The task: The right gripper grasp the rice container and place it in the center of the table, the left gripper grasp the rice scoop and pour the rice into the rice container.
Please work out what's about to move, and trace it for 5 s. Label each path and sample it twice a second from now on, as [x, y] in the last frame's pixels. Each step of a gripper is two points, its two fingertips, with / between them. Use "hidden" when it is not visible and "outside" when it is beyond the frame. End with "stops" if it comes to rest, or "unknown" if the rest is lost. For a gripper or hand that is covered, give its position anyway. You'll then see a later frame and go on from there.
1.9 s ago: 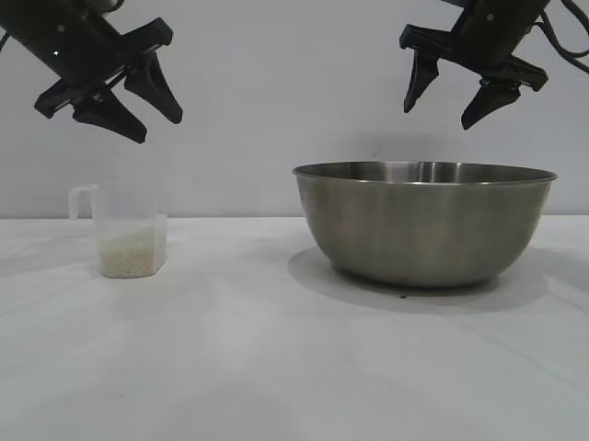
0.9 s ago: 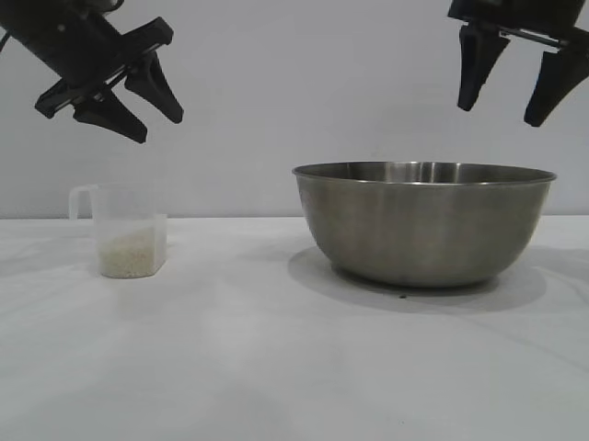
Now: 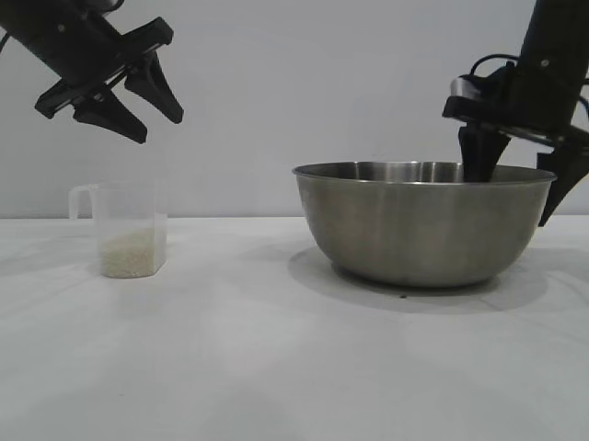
stainless steel bowl: [424, 222] [416, 222] [368, 211] [329, 216] [320, 232] stops
right gripper: [477, 208]/[541, 224] [494, 217]/[511, 222] [459, 211]/[468, 215] [415, 210]/[439, 220] [409, 194]/[458, 207] [459, 137]/[521, 145] [501, 104]/[566, 109] outside outside outside outside

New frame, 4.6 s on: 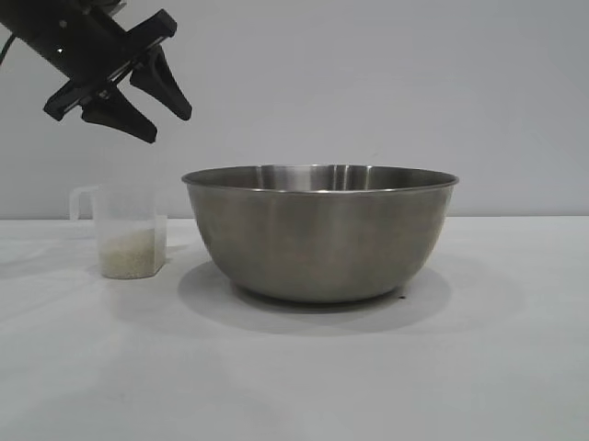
left gripper: [153, 137]/[188, 116] [153, 138]/[188, 117] [140, 132]/[174, 110] [82, 110]/[116, 87] [0, 97]/[17, 86] outside outside outside outside outside outside

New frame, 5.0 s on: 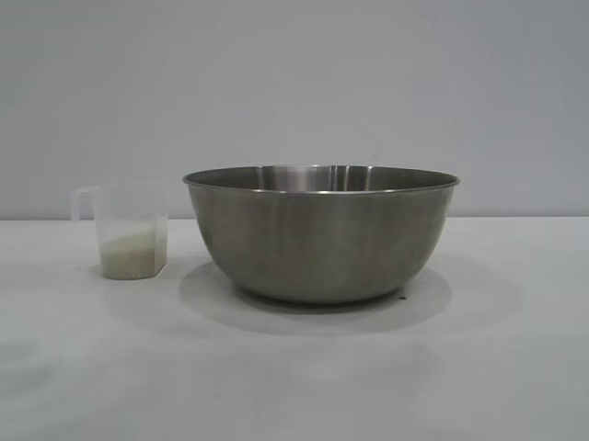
left gripper: outside outside outside outside outside outside [3, 164]/[3, 190] [35, 166]/[39, 193] [64, 172]/[70, 199] [81, 196]/[79, 217] [96, 203]/[90, 219]

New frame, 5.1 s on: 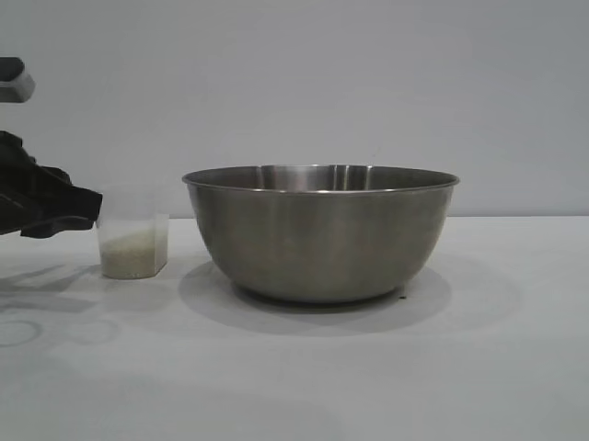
clear plastic measuring cup: [127, 230] [134, 229] [151, 224] [161, 186] [196, 109] [238, 87] [266, 86] [276, 94] [286, 94] [285, 92] [283, 90]
left gripper: [99, 204]/[93, 218] [113, 204]/[117, 206] [135, 194]/[140, 196] [139, 155]/[145, 162] [176, 70]/[168, 96] [228, 27]/[229, 41] [270, 24]/[264, 37] [286, 34]/[275, 46] [305, 30]/[295, 45] [310, 29]/[301, 46] [314, 28]/[305, 46]

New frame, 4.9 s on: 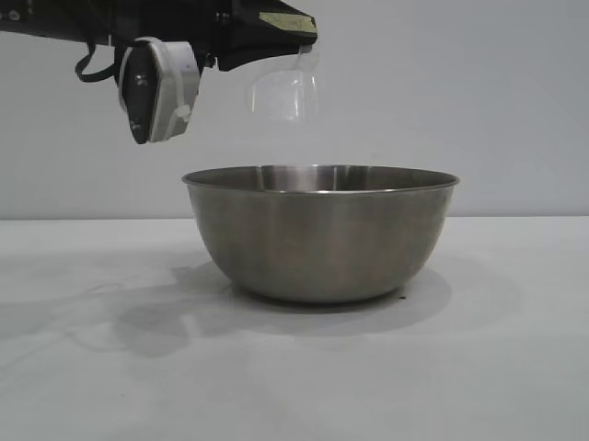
clear plastic measuring cup: [283, 90] [283, 88] [244, 61] [190, 79] [138, 130] [123, 185] [121, 220] [124, 228] stops
left gripper: [314, 28]/[306, 47] [313, 26]/[303, 44] [236, 4]/[237, 15] [180, 47]/[184, 52] [129, 98]/[134, 102] [116, 150]/[122, 153] [115, 183]/[121, 186] [82, 190]/[115, 209] [45, 176]/[69, 191] [23, 111]/[33, 158] [0, 44]/[14, 137]

